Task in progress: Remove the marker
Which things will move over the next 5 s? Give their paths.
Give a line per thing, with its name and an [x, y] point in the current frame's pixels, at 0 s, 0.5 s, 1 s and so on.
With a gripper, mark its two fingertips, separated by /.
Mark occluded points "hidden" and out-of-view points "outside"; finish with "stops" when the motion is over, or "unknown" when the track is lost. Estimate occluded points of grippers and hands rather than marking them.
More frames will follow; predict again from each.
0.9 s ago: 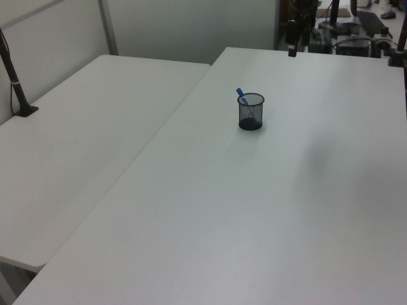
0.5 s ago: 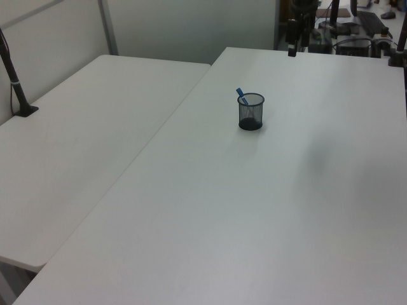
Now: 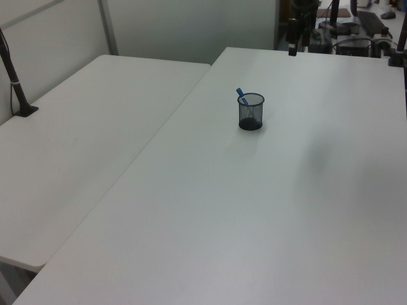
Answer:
blue and white marker: [248, 105] [248, 105] [248, 105] [248, 105] [248, 105] [248, 105] [248, 105] [248, 103] [241, 78] [238, 63] [238, 115]
gripper: [305, 46]/[293, 55] [304, 47]/[292, 56] [286, 49]/[274, 58] [261, 60]/[248, 69] [248, 80]/[237, 87] [245, 82]/[235, 90] [239, 88]/[235, 92] [237, 88]/[235, 90] [230, 56]/[228, 58] [228, 42]/[226, 44] [222, 102]/[220, 104]

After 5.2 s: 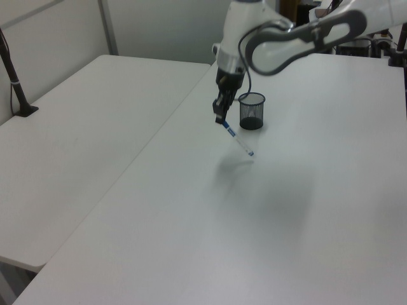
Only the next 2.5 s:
blue and white marker: [238, 138] [243, 151] [244, 154] stops
gripper: [221, 120]/[219, 122] [221, 139]/[219, 142] [222, 143]/[219, 149] [235, 96]/[226, 108] [301, 59]/[294, 72] [310, 54]/[301, 64]

